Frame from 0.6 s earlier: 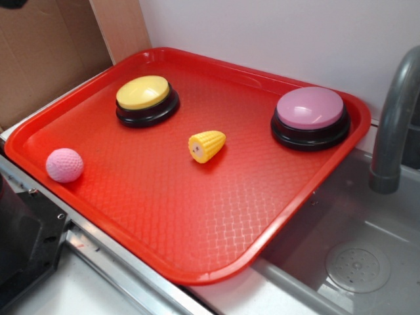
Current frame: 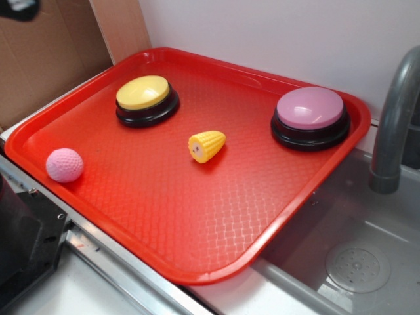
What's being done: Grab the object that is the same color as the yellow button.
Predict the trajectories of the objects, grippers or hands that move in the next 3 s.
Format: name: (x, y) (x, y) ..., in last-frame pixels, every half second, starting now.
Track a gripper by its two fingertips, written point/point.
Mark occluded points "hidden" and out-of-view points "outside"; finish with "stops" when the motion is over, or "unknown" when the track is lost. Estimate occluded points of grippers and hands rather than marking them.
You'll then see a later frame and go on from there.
yellow toy corn: (207, 146) (207, 146) (207, 146) (203, 139) (197, 128) (177, 105) (131, 62)
robot's right gripper: (5, 13)/(39, 23) (106, 56)/(150, 67) (172, 112)/(219, 122) (183, 146)/(229, 157) (188, 155)/(223, 162) (155, 108)/(186, 118) (92, 58)/(123, 66)

